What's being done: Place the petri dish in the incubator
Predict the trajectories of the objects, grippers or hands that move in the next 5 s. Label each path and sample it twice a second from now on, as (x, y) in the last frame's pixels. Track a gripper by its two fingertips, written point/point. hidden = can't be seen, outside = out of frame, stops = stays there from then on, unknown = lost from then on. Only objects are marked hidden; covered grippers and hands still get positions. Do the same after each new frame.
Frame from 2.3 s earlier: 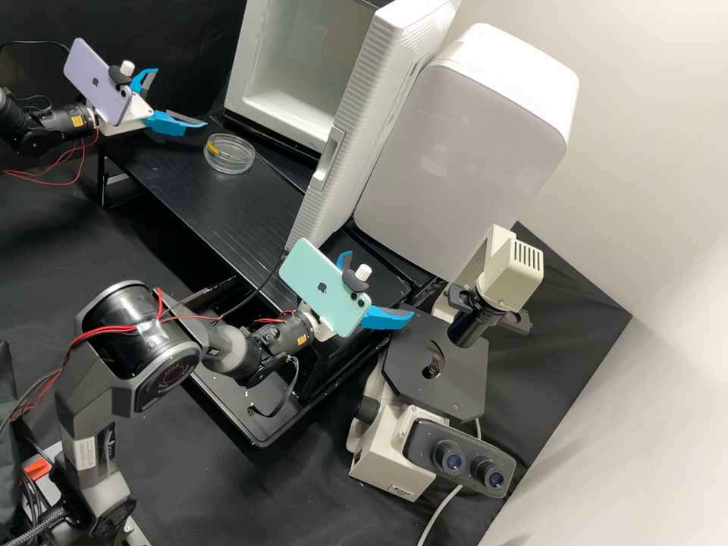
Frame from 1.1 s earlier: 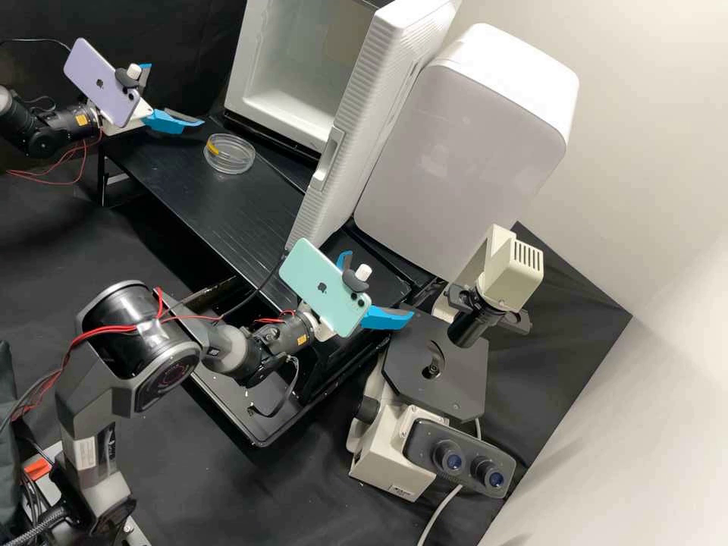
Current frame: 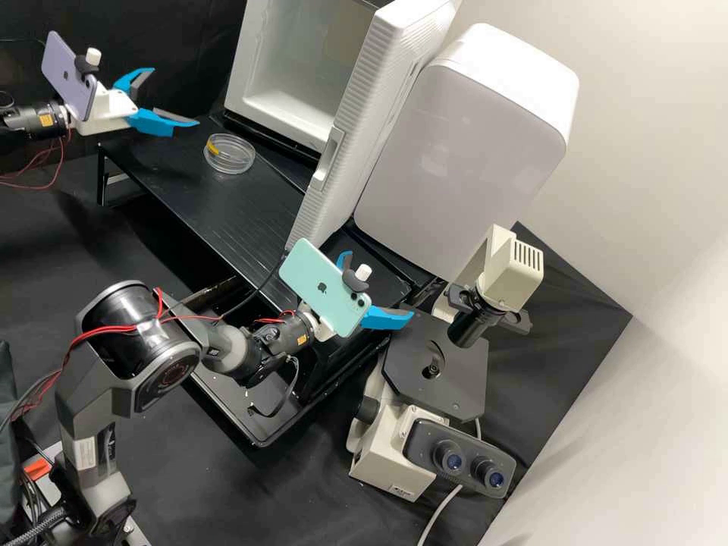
left gripper: (200, 123)/(155, 69) (207, 157)/(170, 100) (217, 184)/(187, 135) (223, 188)/(195, 144) (226, 172)/(196, 125) (231, 160)/(196, 111) (234, 166)/(199, 119) (235, 173)/(201, 127) (233, 168)/(196, 121) (240, 171)/(201, 121) (246, 172)/(208, 122)

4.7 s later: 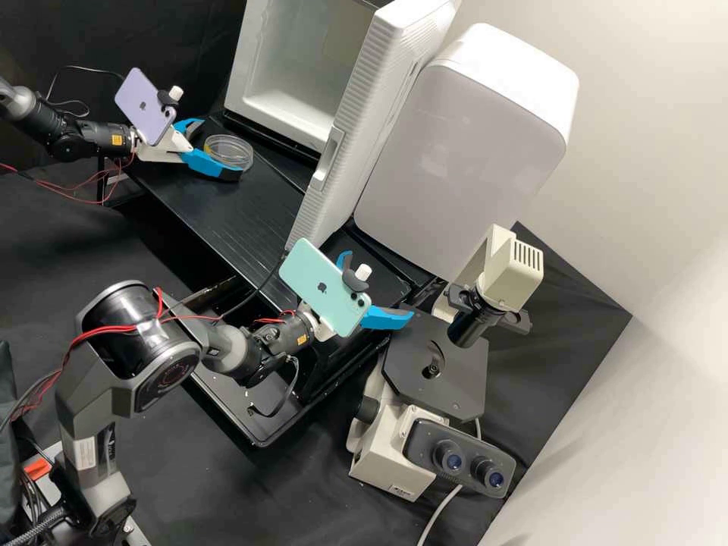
left gripper: (243, 171)/(205, 121) (249, 173)/(212, 123) (251, 174)/(214, 125) (250, 175)/(213, 125) (250, 175)/(213, 125) (250, 175)/(213, 125) (250, 175)/(213, 125) (250, 175)/(214, 126) (248, 172)/(218, 131) stops

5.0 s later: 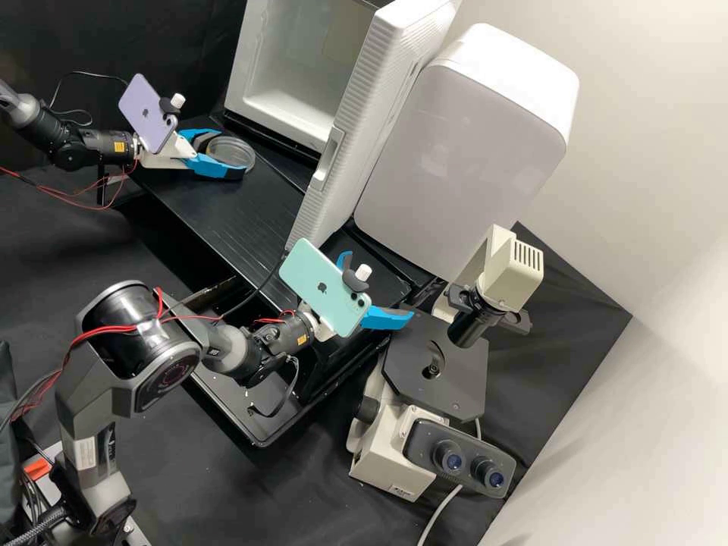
clear petri dish: (231, 155) (228, 153) (223, 135) (231, 121) (250, 111) (268, 111) (286, 111) (300, 116) (311, 123) (318, 122) (318, 113)
left gripper: (246, 168)/(222, 133) (244, 166)/(219, 131) (240, 149)/(214, 113) (249, 133)/(223, 97) (267, 126)/(241, 88) (288, 125)/(259, 88) (308, 123)/(277, 88) (323, 128)/(291, 93) (334, 135)/(301, 100) (339, 133)/(307, 99) (340, 123)/(308, 91)

